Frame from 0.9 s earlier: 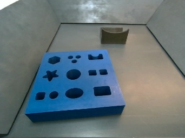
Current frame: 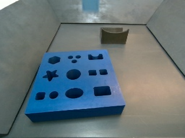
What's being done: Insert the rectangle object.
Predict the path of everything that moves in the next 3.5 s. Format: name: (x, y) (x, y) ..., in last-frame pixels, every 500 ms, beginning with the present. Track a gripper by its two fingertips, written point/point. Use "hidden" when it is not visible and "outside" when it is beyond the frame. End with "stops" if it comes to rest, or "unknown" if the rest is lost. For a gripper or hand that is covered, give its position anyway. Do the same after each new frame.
light blue rectangular block: (90, 1) hidden (108, 27) (115, 54) (112, 69) (109, 73) (107, 75) (105, 77)
gripper: outside outside (116, 18)/(97, 18) (126, 55)/(109, 57) (122, 71)/(106, 72) (109, 74)/(93, 75) (118, 80)/(101, 81) (112, 78)/(96, 79)

